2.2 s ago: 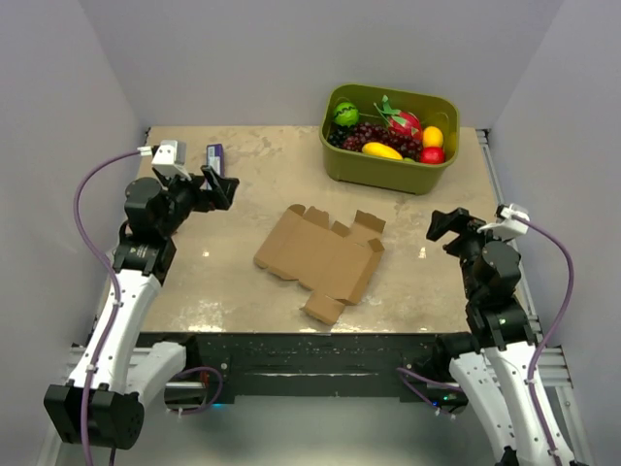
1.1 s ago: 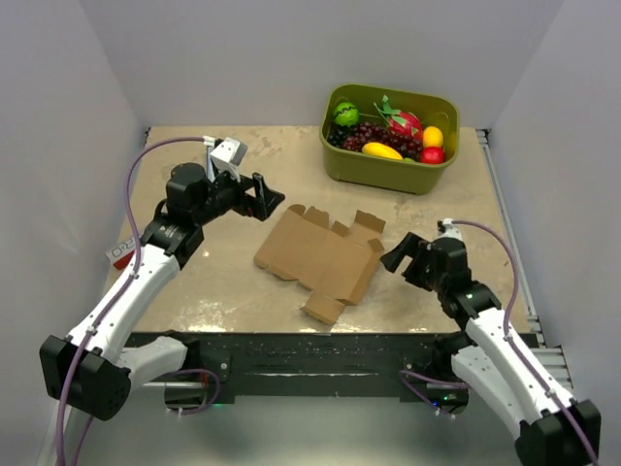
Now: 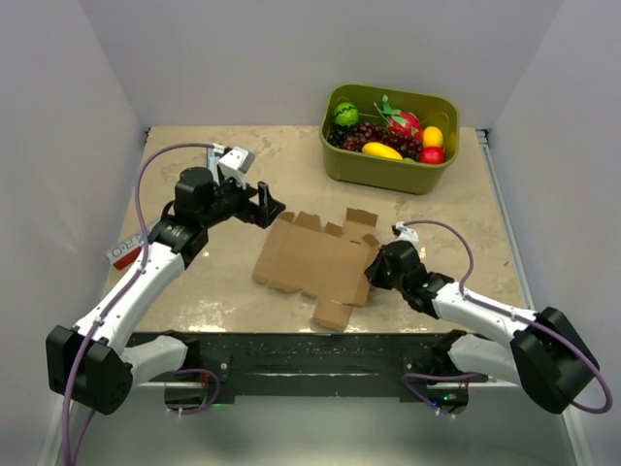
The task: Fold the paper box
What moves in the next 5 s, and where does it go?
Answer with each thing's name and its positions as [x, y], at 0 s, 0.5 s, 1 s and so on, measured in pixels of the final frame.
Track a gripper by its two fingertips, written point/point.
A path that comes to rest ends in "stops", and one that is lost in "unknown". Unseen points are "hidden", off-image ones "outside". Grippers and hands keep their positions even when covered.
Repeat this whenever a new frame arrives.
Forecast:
brown cardboard box blank: [319, 263] [309, 262] [306, 270] [308, 275] [311, 276] [315, 280] [315, 281] [315, 281] [315, 281] [315, 271] [320, 253]
robot's left gripper: [259, 192]/[284, 205] [270, 195]/[290, 216] [266, 193]/[288, 217] [275, 196]/[296, 221] [290, 213]/[294, 218] [282, 207]/[282, 207] [263, 201]/[263, 201] [269, 202]/[277, 209] [280, 193]/[299, 212] [279, 198]/[298, 217] [274, 196]/[295, 217]
robot's right gripper: [366, 271]/[367, 271] [351, 241]/[351, 241] [346, 244]/[346, 244] [346, 247]/[346, 247] [345, 245]/[346, 243] [346, 231]/[373, 217] [341, 219]/[357, 222] [332, 217]/[351, 225] [349, 244]/[378, 246] [345, 250]/[346, 249] [347, 202]/[347, 202]

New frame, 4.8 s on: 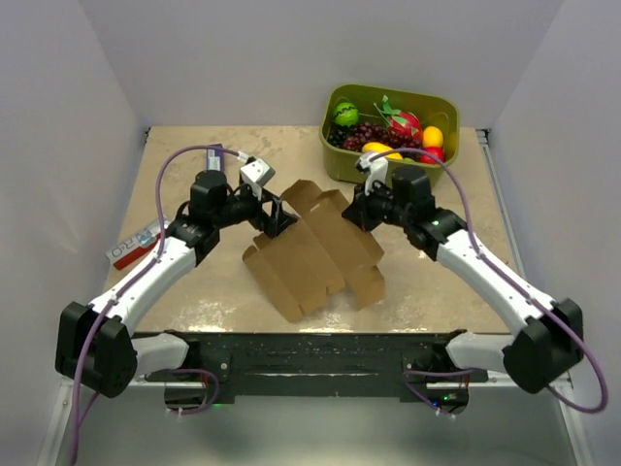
brown cardboard box blank: [315, 251] [330, 255] [327, 265] [329, 268] [329, 266] [322, 260] [329, 254] [333, 253] [334, 259] [349, 262] [362, 269]
robot's left gripper: [276, 197]/[296, 218] [266, 183]/[289, 209] [279, 195]/[294, 214] [289, 208]/[289, 208] [287, 211]/[287, 211] [283, 208]/[283, 208] [286, 214]/[286, 214] [289, 219]/[289, 219] [292, 221]/[292, 221] [296, 222]/[296, 222] [285, 214]/[304, 233]
robot's right gripper: [344, 214]/[344, 214] [349, 213]/[350, 213] [341, 222]/[341, 221] [339, 211]/[366, 197] [344, 226]/[353, 242] [346, 220]/[342, 244] [349, 214]/[341, 239] [353, 208]/[344, 232] [366, 206]/[356, 229] [365, 222]/[364, 222] [364, 232]/[364, 232]

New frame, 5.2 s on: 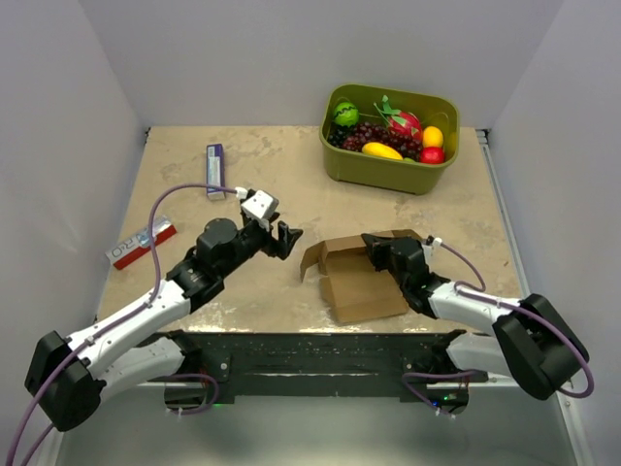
brown cardboard box blank: [366, 274] [370, 277] [373, 279] [375, 280] [378, 281] [382, 284] [383, 285] [383, 285] [382, 283] [380, 284] [380, 288]
robot's left gripper: [280, 215]/[302, 230] [272, 240]/[294, 249] [282, 249]/[302, 258] [310, 259]/[321, 266] [325, 263]/[334, 272] [328, 262]/[339, 273] [330, 260]/[342, 275] [332, 258]/[345, 272] [327, 251]/[341, 261] [323, 249]/[337, 258] [322, 251]/[335, 259]
robot's right gripper: [363, 236]/[363, 236] [368, 240]/[368, 241] [370, 242]/[370, 242] [370, 241]/[370, 242] [370, 242]/[370, 242] [373, 244]/[373, 244] [374, 245]/[374, 245] [374, 245]/[374, 245] stops

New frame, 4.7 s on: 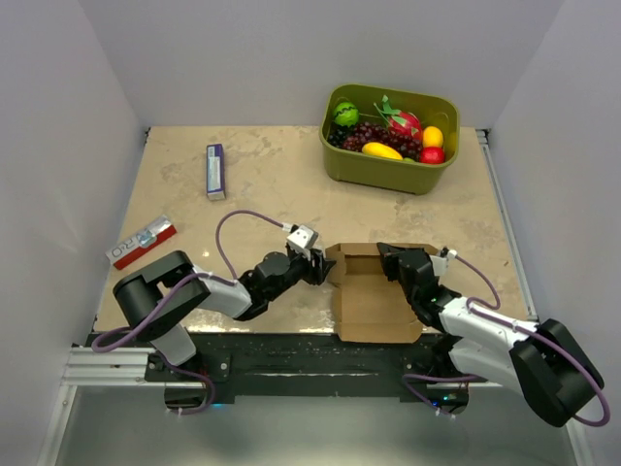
brown cardboard box blank: [379, 288] [380, 288] [382, 290] [385, 287] [384, 280] [387, 275] [388, 276] [390, 279] [390, 281] [387, 285] [380, 289]
robot's left gripper: [321, 250]/[334, 258] [326, 253]/[338, 261] [333, 264]/[345, 274] [333, 264]/[345, 274] [334, 260]/[345, 270] [334, 263]/[345, 272] [332, 267]/[343, 278] [342, 266]/[352, 277] [347, 264]/[359, 274] [344, 265]/[354, 273] [344, 266]/[348, 268]

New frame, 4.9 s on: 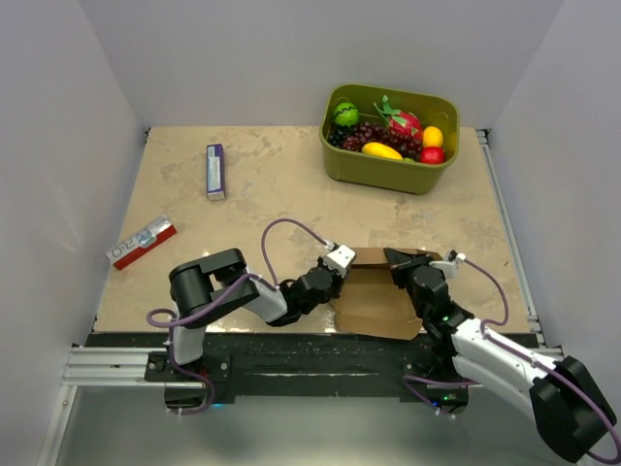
brown cardboard box blank: [381, 288] [367, 290] [348, 290] [338, 288] [336, 285] [333, 285] [332, 284] [334, 279] [335, 276] stops
robot's left gripper: [344, 266]/[348, 269] [336, 263]/[337, 264] [318, 261]/[318, 261] [314, 262]/[314, 262] [312, 260]/[313, 260] [308, 259]/[309, 259] [304, 258]/[309, 261] [306, 248]/[314, 253] [306, 245]/[316, 251] [305, 237]/[318, 246] [309, 235]/[322, 245]
robot's right gripper: [385, 252]/[385, 252] [382, 247]/[392, 262] [384, 247]/[408, 257] [376, 258]/[404, 263] [379, 265]/[399, 271] [379, 268]/[399, 274] [390, 274]/[392, 274] stops

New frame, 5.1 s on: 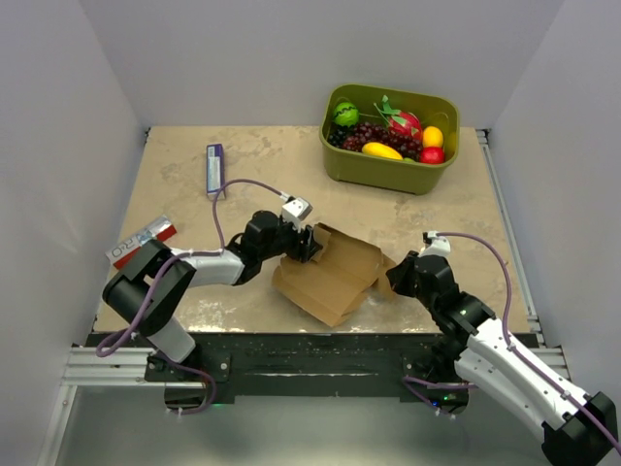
brown cardboard box blank: [332, 273] [331, 273] [328, 274] [327, 272] [328, 272] [331, 274] [324, 280] stops
robot's left gripper: [309, 235]/[322, 245] [310, 236]/[320, 245] [312, 238]/[315, 240] [311, 237]/[312, 237] [310, 237]/[311, 237] [309, 240]/[310, 241] [290, 251]/[298, 254] [282, 242]/[306, 252] [279, 230]/[306, 239] [282, 232]/[306, 239] [284, 234]/[303, 239]
robot's right gripper: [388, 272]/[389, 272] [388, 272]/[389, 272] [387, 271]/[388, 271] [386, 271]/[387, 271] [386, 270]/[386, 270] [381, 269]/[397, 273] [378, 261]/[402, 267] [376, 256]/[399, 262] [366, 246]/[384, 250] [352, 250]/[369, 253] [351, 256]/[367, 259]

